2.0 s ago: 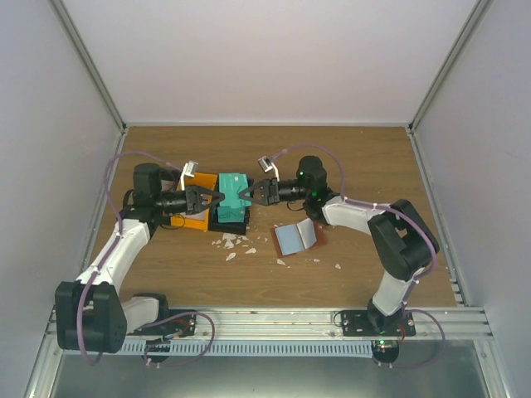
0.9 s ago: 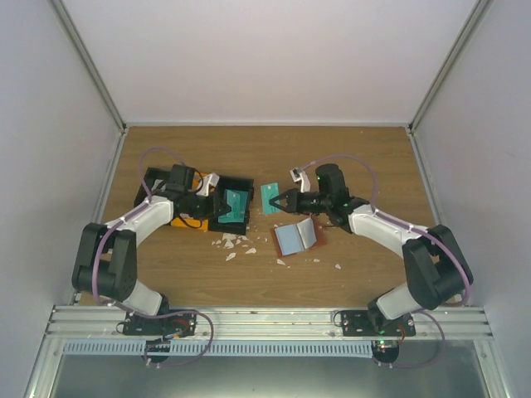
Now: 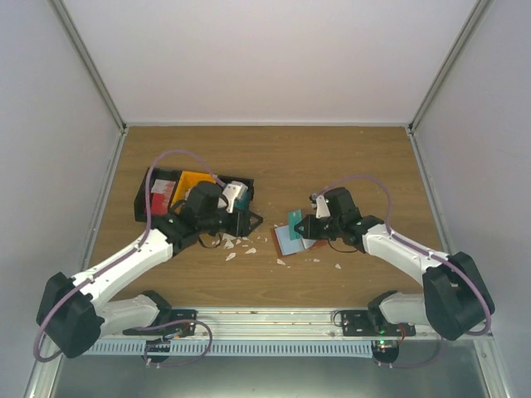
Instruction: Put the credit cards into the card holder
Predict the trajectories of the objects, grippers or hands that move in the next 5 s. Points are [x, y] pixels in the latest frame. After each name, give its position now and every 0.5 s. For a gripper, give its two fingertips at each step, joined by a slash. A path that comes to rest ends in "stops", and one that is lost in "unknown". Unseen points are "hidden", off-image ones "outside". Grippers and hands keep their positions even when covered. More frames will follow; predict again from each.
teal credit card: [295, 224] [300, 224] [303, 229] [311, 229] [307, 233] [304, 234] [302, 234] [299, 235] [296, 236] stops
robot's left gripper: [247, 214]/[261, 219] [243, 212]/[272, 218] [214, 197]/[244, 198] [264, 236]/[277, 237] [272, 242]/[282, 243] [271, 242]/[277, 243] [272, 241]/[277, 241] [273, 240]/[277, 241] [273, 240]/[278, 241] [274, 240]/[278, 241] [278, 243]/[282, 243]
robot's right gripper: [296, 228]/[296, 228] [302, 228]/[302, 228] [302, 232]/[303, 232] [311, 232]/[311, 232] [306, 237]/[306, 237] [304, 238]/[304, 238] [301, 236]/[301, 237] [297, 238]/[301, 240] [289, 237]/[300, 238] [285, 237]/[301, 237] [286, 239]/[307, 238]

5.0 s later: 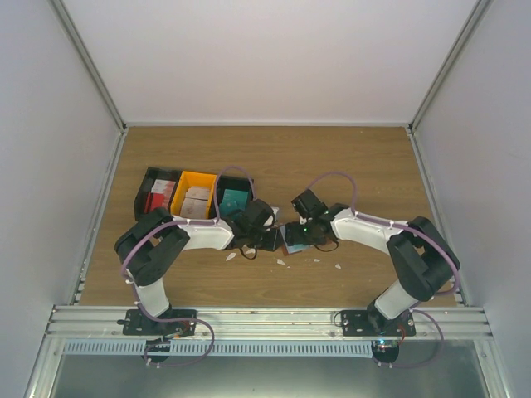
teal credit card: [295, 238] hidden [297, 237] [296, 238] [295, 237] [294, 236] [294, 236] [286, 232] stops
brown card holder with clear sleeves: [304, 236] [303, 236] [304, 236] [303, 236] [301, 236] [301, 235] [301, 235] [295, 232] stops
robot's left gripper: [278, 243]/[282, 243] [279, 243]/[282, 243] [278, 242]/[281, 242] [278, 242]/[281, 242] [271, 239]/[278, 240] [249, 237]/[254, 237] [246, 226]/[252, 227] [265, 233]/[272, 233] [270, 233]/[276, 232] [271, 238]/[277, 237] [275, 237]/[281, 236]
robot's right gripper: [286, 239]/[307, 239] [284, 244]/[305, 239] [289, 231]/[311, 229] [282, 234]/[300, 232] [293, 223]/[312, 222] [305, 234]/[321, 233] [311, 243]/[327, 242] [300, 243]/[313, 244] [292, 235]/[303, 234] stops

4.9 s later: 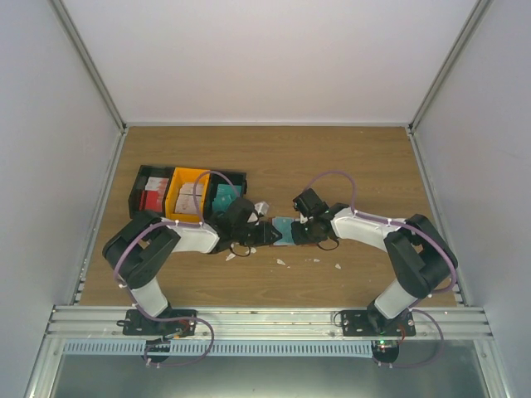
teal credit card: [284, 231] [288, 229] [297, 229] [305, 230] stops
teal credit card: [227, 199] [227, 199] [227, 199] [227, 199] [227, 203] [227, 204] [227, 205] [239, 205] [246, 206] stops
black and yellow three-bin card tray: [187, 196] [187, 196] [187, 196] [187, 196] [187, 196] [187, 196] [188, 196] [201, 195] [208, 194] stops
robot's left gripper: [275, 237]/[281, 236] [280, 236]/[286, 235] [294, 230]/[301, 230] [300, 226]/[309, 229] [246, 187]/[261, 188] [197, 210]/[207, 206] [191, 224]/[200, 218] [197, 223]/[205, 217] [215, 229]/[221, 225] [224, 231]/[230, 228] [226, 227]/[232, 223]
robot's right gripper: [293, 238]/[302, 237] [293, 238]/[301, 237] [305, 227]/[316, 227] [317, 218]/[332, 220] [286, 198]/[301, 195] [225, 191]/[238, 183] [217, 196]/[229, 187] [227, 197]/[240, 188] [236, 202]/[248, 192] [239, 209]/[251, 193] [241, 209]/[251, 196]

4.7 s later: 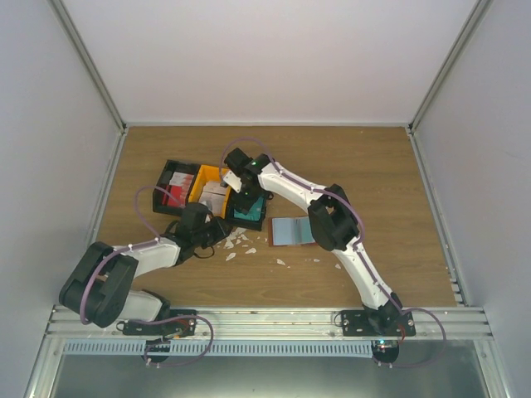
teal credit card: [249, 207] [249, 207] [249, 206] [248, 206] [246, 205] [245, 204] [249, 202] [261, 219] [262, 233] [259, 233] [258, 228]
robot's left gripper: [226, 229]/[232, 225] [228, 227]/[234, 223] [229, 226]/[235, 222] [229, 225]/[235, 222] [227, 225]/[233, 221] [225, 223]/[231, 220] [221, 206]/[235, 202] [238, 205]/[251, 212] [259, 228]/[262, 236] [265, 239]/[265, 239] [263, 235]/[263, 235]
robot's right gripper: [239, 211]/[251, 195] [242, 207]/[251, 197] [242, 208]/[250, 197] [241, 208]/[249, 198] [247, 219]/[254, 212] [252, 214]/[252, 213] [253, 190]/[253, 189] [270, 221]/[270, 221] [270, 232]/[270, 232] [270, 234]/[270, 233] [268, 233]/[270, 222]

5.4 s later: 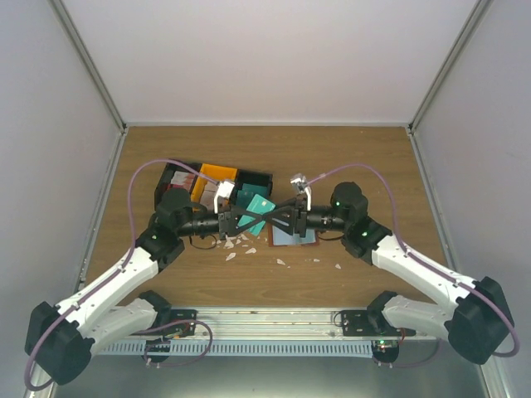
teal credit card: [256, 215] [255, 204] [264, 214] [267, 223] [274, 228] [283, 225] [284, 230] [288, 229] [287, 227] [282, 225] [277, 221]
robot's left gripper: [261, 217]/[261, 217] [257, 208]/[260, 210] [257, 222]/[258, 224] [255, 220]/[255, 220] [269, 233]/[269, 233] [281, 230]/[281, 230] [281, 234]/[281, 234] [286, 233]/[286, 233] [286, 233]/[286, 233] [279, 229]/[279, 229] [274, 224]/[275, 224]
robot's right gripper: [264, 217]/[266, 211] [263, 200]/[263, 200] [271, 214]/[271, 214] [271, 220]/[274, 212] [299, 222]/[317, 220] [309, 234]/[325, 232] [311, 239]/[324, 239] [311, 240]/[320, 240] stops

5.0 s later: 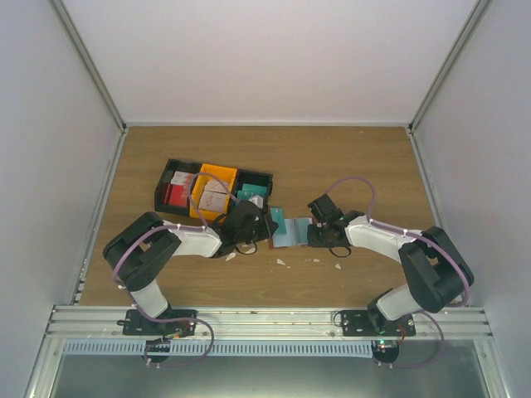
teal credit card: [278, 221] [274, 219] [280, 226] [285, 234] [286, 232] [285, 231] [287, 232] stops
black and yellow three-bin card tray: [213, 193] [208, 191] [203, 190] stops
robot's left gripper: [276, 225]/[276, 225] [261, 217]/[261, 217] [279, 228]/[279, 228] [285, 238]/[285, 238] [285, 235]/[285, 235] [284, 235]/[284, 235] [286, 237]/[286, 236] [289, 237]/[290, 236] [285, 241]/[291, 239] [275, 241]/[286, 237] [278, 230]/[284, 229]
robot's right gripper: [313, 239]/[318, 240] [313, 239]/[318, 239] [313, 239]/[318, 239] [313, 239]/[318, 239] [313, 239]/[317, 239] [312, 239]/[316, 239] [311, 238]/[315, 239] [307, 239]/[311, 240] [305, 242]/[310, 242] stops

